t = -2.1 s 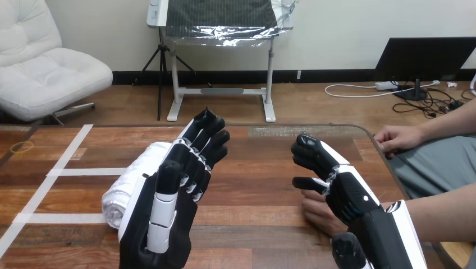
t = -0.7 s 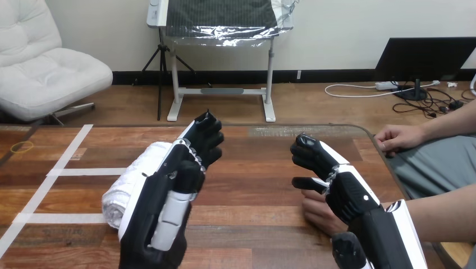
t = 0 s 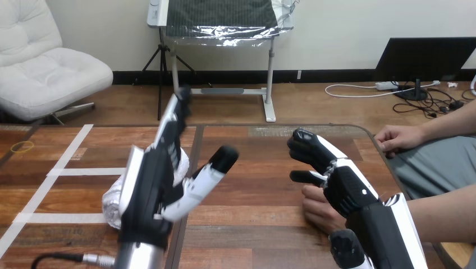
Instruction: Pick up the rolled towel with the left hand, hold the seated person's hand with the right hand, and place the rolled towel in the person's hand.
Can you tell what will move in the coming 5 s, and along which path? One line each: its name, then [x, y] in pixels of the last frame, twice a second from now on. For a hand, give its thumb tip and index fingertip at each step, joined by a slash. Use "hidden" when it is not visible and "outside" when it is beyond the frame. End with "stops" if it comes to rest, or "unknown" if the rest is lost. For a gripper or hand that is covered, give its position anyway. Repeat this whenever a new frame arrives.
left robot hand: [233, 149]/[185, 88] [254, 146]/[175, 54] [257, 147]/[173, 45] [244, 137]/[166, 41] [234, 127]/[165, 32] [228, 121]/[165, 29] [218, 124]/[157, 41] [212, 136]/[152, 63] [208, 142]/[151, 75] [203, 146]/[144, 81] [198, 154]/[136, 91]

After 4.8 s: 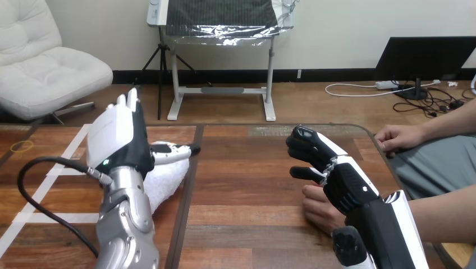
left robot hand: [199, 149]/[138, 85] [196, 160]/[134, 101] [194, 167]/[129, 112] [197, 170]/[132, 118] [196, 176]/[131, 124] [191, 181]/[126, 128] [186, 179]/[121, 128] [185, 179]/[120, 128] [183, 181]/[120, 130] [186, 182]/[122, 134] [191, 183]/[125, 139]
right robot hand: [341, 230]/[294, 130] [341, 231]/[294, 130] [341, 231]/[294, 130] [340, 233]/[293, 131] [341, 235]/[291, 132] [342, 238]/[291, 132] [343, 241]/[290, 132] [345, 244]/[290, 132] [349, 247]/[290, 132] [352, 247]/[292, 131] [356, 247]/[293, 130]

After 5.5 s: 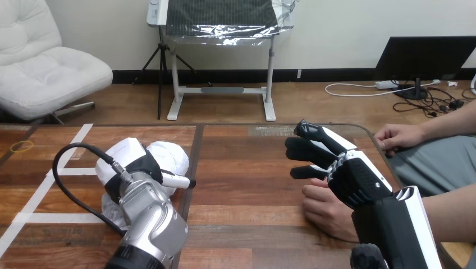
white rolled towel: [145, 184] [145, 184] [145, 184] [144, 184] [142, 182] [144, 180] [149, 179] [160, 180] [173, 182] [185, 184] [191, 185]
left robot hand: [195, 184]/[127, 144] [190, 189]/[128, 149] [185, 194]/[128, 153] [178, 198]/[128, 155] [173, 198]/[129, 156] [172, 194]/[129, 154] [177, 191]/[135, 152] [187, 189]/[147, 154] [197, 188]/[159, 157] [208, 187]/[172, 160] [215, 187]/[178, 159]
right robot hand: [359, 247]/[295, 129] [362, 249]/[296, 128] [366, 251]/[297, 127] [371, 252]/[299, 124] [371, 252]/[298, 125] [376, 253]/[300, 124] [377, 253]/[301, 124] [371, 247]/[307, 125] [362, 240]/[315, 127] [354, 233]/[322, 128] [344, 225]/[329, 132]

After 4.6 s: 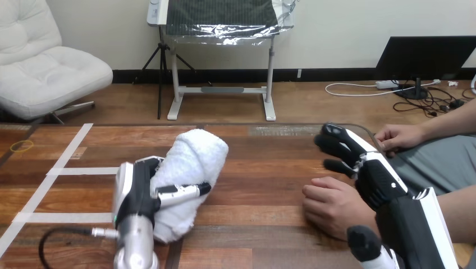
white rolled towel: [187, 184] [192, 185] [197, 159] [194, 123] [178, 96] [169, 90] [166, 90] [166, 91] stops
left robot hand: [210, 187]/[174, 161] [217, 187]/[179, 158] [225, 164]/[181, 132] [225, 132]/[170, 94] [214, 108]/[147, 70] [208, 101]/[138, 67] [205, 101]/[136, 68] stops
right robot hand: [353, 231]/[324, 129] [341, 224]/[330, 133] [339, 210]/[344, 123] [349, 199]/[359, 113] [363, 198]/[374, 108] [368, 213]/[373, 126] [375, 226]/[372, 144] [378, 236]/[371, 153] [383, 244]/[372, 161] [385, 251]/[369, 172] [386, 257]/[367, 181]

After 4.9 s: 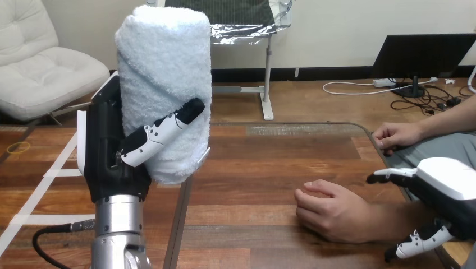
white rolled towel: [164, 94] [162, 95] [160, 96] [159, 96] [159, 96] [159, 96] [158, 96] [158, 96] [156, 96] [153, 96] [150, 96]
left robot hand: [202, 102]/[135, 71] [200, 102]/[133, 72] [198, 102]/[131, 73] [198, 103]/[130, 73] [197, 103]/[130, 73] [197, 103]/[130, 73] [196, 103]/[129, 73] [196, 103]/[129, 73] [194, 103]/[127, 74] [191, 103]/[124, 75] [188, 103]/[121, 76]
right robot hand: [386, 256]/[367, 180] [387, 259]/[366, 187] [389, 262]/[365, 194] [390, 262]/[365, 197] [391, 258]/[368, 198] [392, 253]/[372, 198] [393, 247]/[376, 198] [395, 246]/[382, 198] [395, 246]/[385, 197] stops

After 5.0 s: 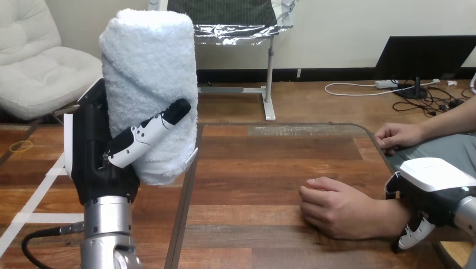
white rolled towel: [150, 96] [151, 97] [157, 101] [172, 105] [183, 106] [196, 112] [211, 118] [229, 123] [243, 130] [254, 138] [262, 140]
left robot hand: [188, 103]/[121, 76] [189, 103]/[122, 77] [191, 107]/[130, 80] [204, 110]/[147, 83] [213, 113]/[160, 83] [223, 118]/[174, 88] [236, 125]/[191, 93] [253, 131]/[210, 98] [267, 140]/[225, 104] [278, 150]/[238, 111] [286, 155]/[246, 114]
right robot hand: [394, 248]/[388, 197] [394, 251]/[389, 198] [396, 246]/[393, 194] [394, 233]/[394, 182] [391, 220]/[393, 167] [389, 215]/[391, 160] [386, 208]/[389, 152] [382, 199]/[387, 143] [378, 195]/[384, 138] [372, 189]/[379, 134] [365, 184]/[373, 129]
human hand on the left: [307, 181]/[300, 192] [309, 182]/[302, 192] [309, 181]/[301, 189] [310, 161]/[295, 171] [311, 139]/[287, 150] [311, 129]/[286, 143] [311, 117]/[285, 133] [309, 104]/[284, 121] [304, 97]/[283, 117] [301, 99]/[275, 118] [301, 111]/[270, 118]

